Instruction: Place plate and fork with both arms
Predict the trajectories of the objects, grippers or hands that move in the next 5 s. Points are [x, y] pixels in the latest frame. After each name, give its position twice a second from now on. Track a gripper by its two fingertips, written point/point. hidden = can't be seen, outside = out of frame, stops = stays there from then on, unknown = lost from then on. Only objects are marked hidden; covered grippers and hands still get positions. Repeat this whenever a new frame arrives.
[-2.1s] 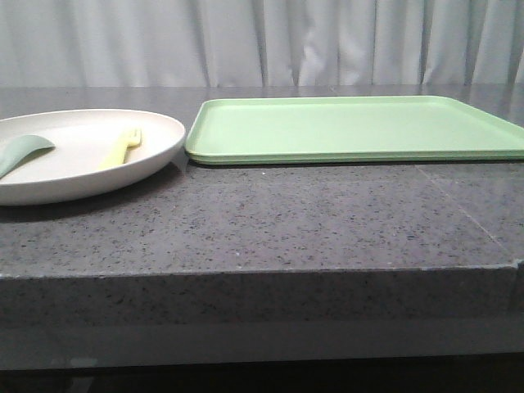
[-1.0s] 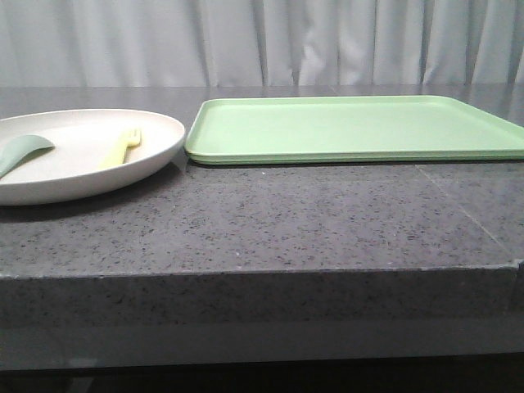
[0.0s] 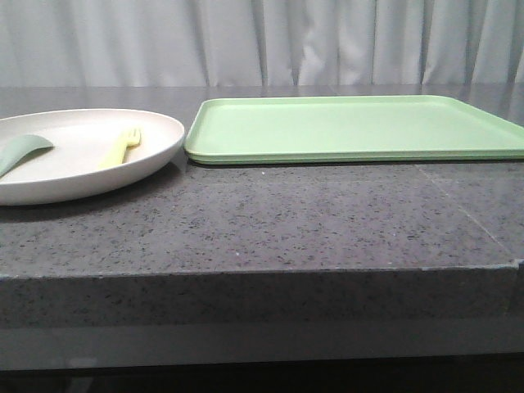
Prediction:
cream round plate: [64, 156] [64, 156] [64, 156] [64, 156] [64, 156] [64, 156] [51, 155] [101, 116] [195, 56] [343, 76] [343, 105]
yellow fork: [120, 151] [120, 151] [120, 151] [120, 151] [120, 151] [120, 151] [107, 150] [159, 116] [252, 53] [385, 77] [377, 113]
grey-green spoon: [18, 155] [18, 155] [18, 155] [18, 155] [18, 155] [18, 155] [9, 150] [60, 111] [155, 56] [297, 81] [299, 100]
robot's left gripper: outside outside outside outside outside outside outside outside [98, 49]/[100, 48] [250, 82]/[252, 81] [253, 94]/[257, 91]

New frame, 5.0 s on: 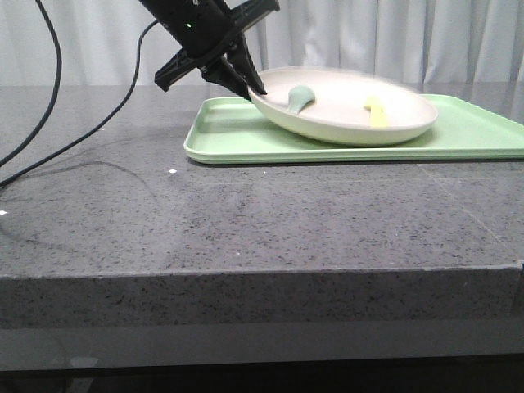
cream round plate: [343, 106] [348, 111] [352, 115] stops
yellow fork: [377, 114] [381, 115] [386, 115] [387, 115] [387, 115] [387, 115] [387, 115] [387, 115] [387, 115] [384, 113] [411, 99]
grey-green spoon: [299, 101] [303, 107] [308, 113] stops
robot's left gripper: [253, 95]/[258, 91] [246, 101]/[258, 94] [182, 37]/[184, 36] [47, 23]/[48, 23] outside outside outside stops
robot's right gripper: outside outside outside outside outside outside [420, 34]/[476, 42] [363, 100]/[409, 106] [362, 111]/[407, 115] [380, 113]/[387, 114] [392, 72]/[399, 73]

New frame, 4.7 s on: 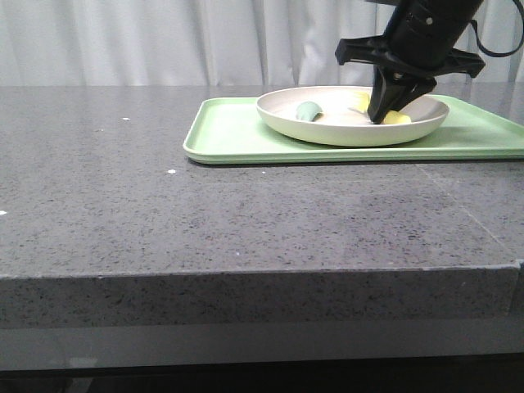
yellow fork: [382, 111] [435, 89] [464, 94] [462, 121] [460, 128] stops
robot's right gripper: [380, 108]/[387, 109] [436, 54]/[443, 55] [461, 110]/[468, 111] [457, 116]/[474, 117] [482, 18]/[503, 19] outside outside outside stops

